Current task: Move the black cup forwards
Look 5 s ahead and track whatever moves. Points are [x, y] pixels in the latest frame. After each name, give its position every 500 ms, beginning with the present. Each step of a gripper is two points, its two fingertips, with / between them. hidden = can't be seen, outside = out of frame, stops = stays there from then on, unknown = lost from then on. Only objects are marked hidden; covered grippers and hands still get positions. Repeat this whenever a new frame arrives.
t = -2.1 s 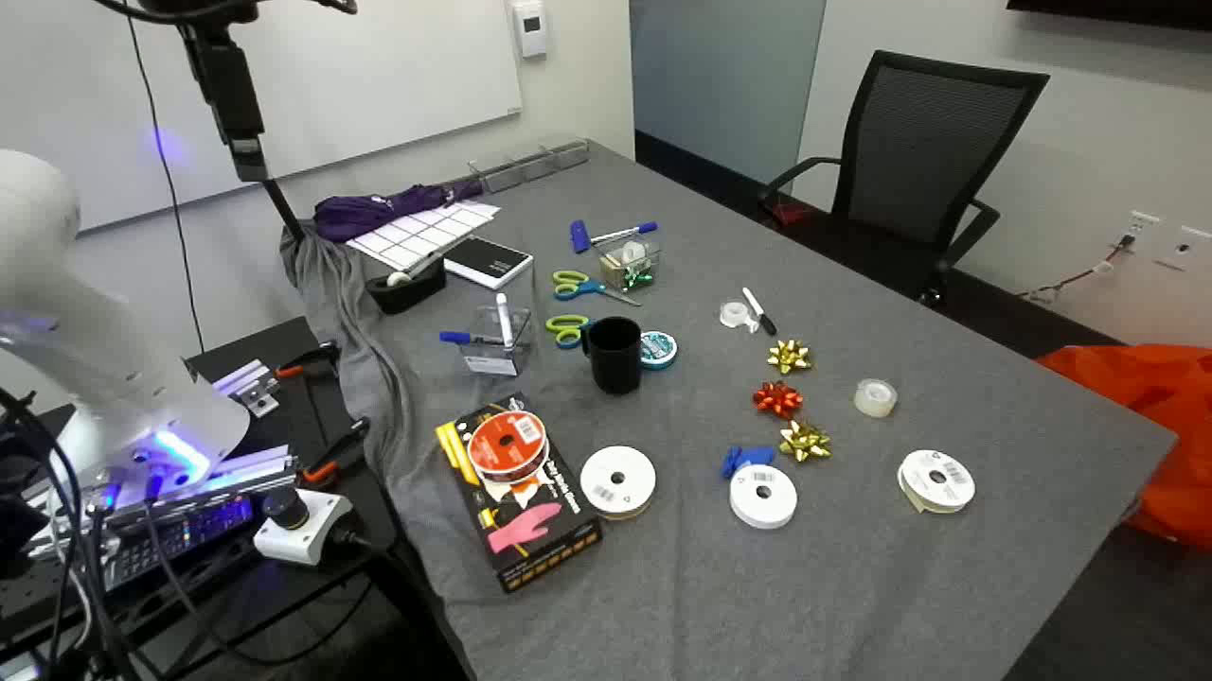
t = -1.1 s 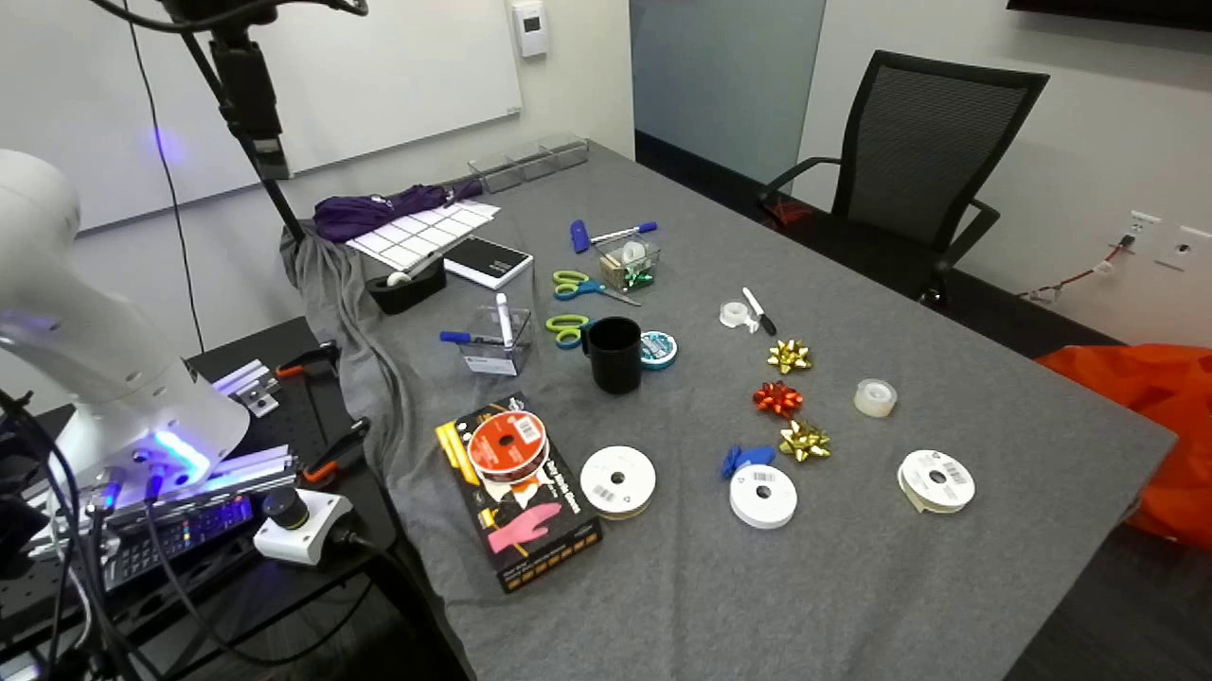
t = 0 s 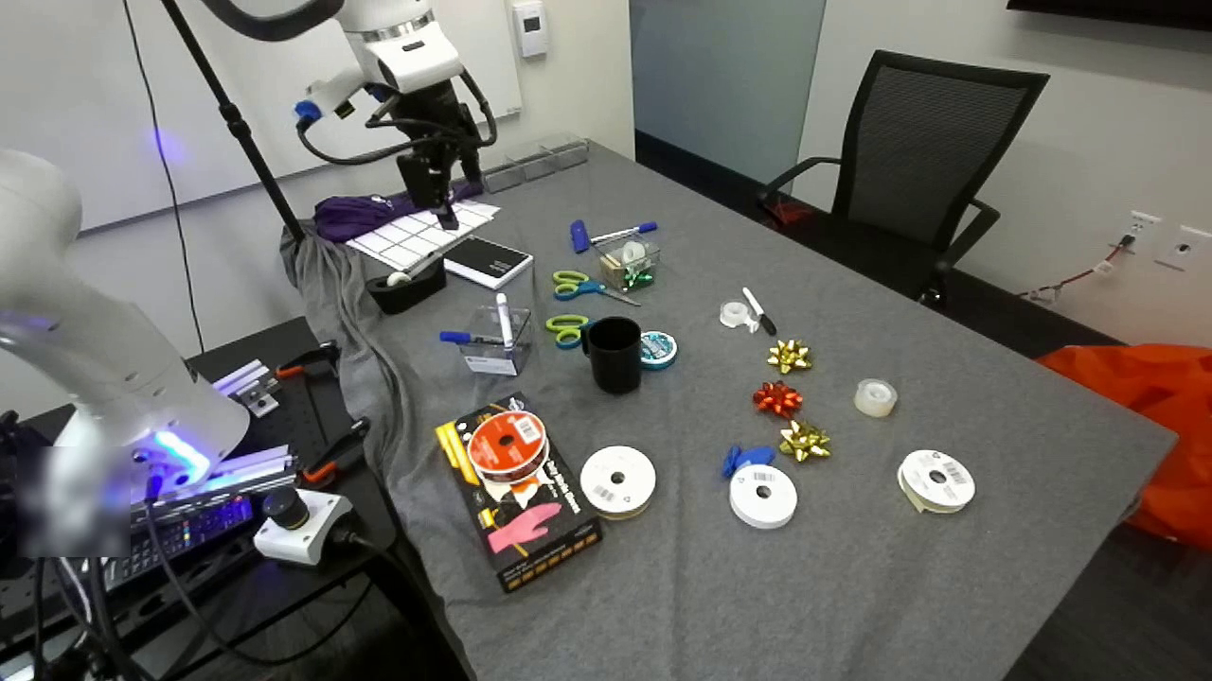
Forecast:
gripper: [454, 225]/[477, 188] [497, 244]/[528, 208] [522, 256]/[555, 221] [524, 259]/[557, 224] [542, 300]/[577, 268] [559, 324]/[595, 295] [561, 347]/[598, 320] [565, 355]/[604, 329] [574, 364]/[612, 339] [584, 368]/[609, 351] [594, 363]/[601, 357]

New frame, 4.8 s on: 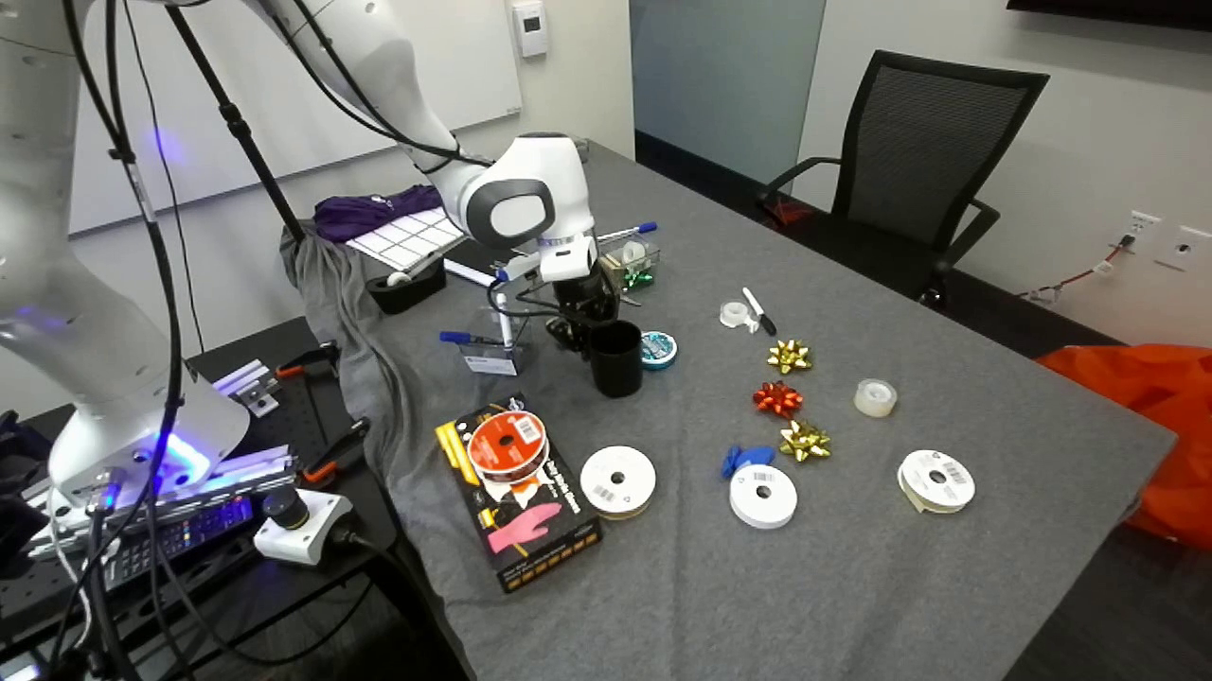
black cup: [614, 358] [615, 359] [618, 343] [627, 309] [644, 275] [677, 265] [706, 268] [701, 276] [696, 285] [688, 288] [683, 288]
gripper: [590, 365]/[604, 355] [594, 363]/[601, 358] [597, 352]/[605, 347] [607, 313]/[615, 307] [627, 279]/[635, 275] [657, 273]/[663, 268] [683, 284]/[686, 278] [682, 307]/[682, 301] [678, 308]/[677, 302] [662, 306]/[662, 300] [657, 306]/[657, 300]

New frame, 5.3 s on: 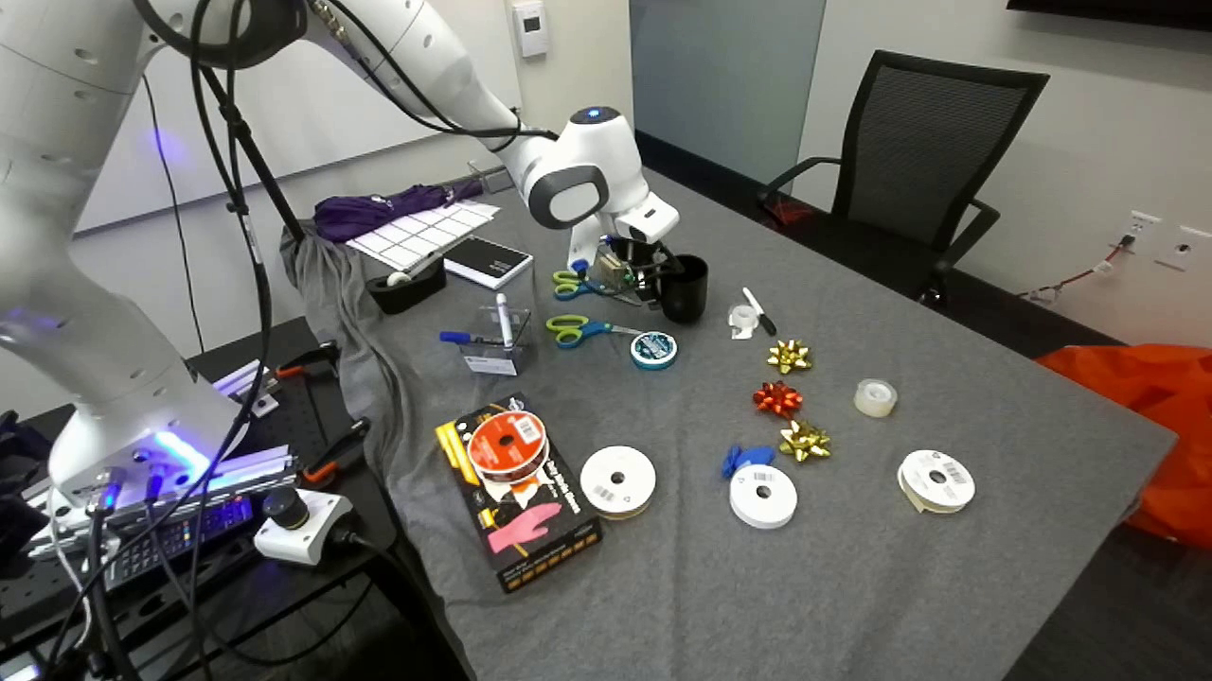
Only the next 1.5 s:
gripper: [656, 308]/[656, 301] [660, 308]/[659, 290] [661, 304]/[660, 273] [644, 292]/[645, 261]

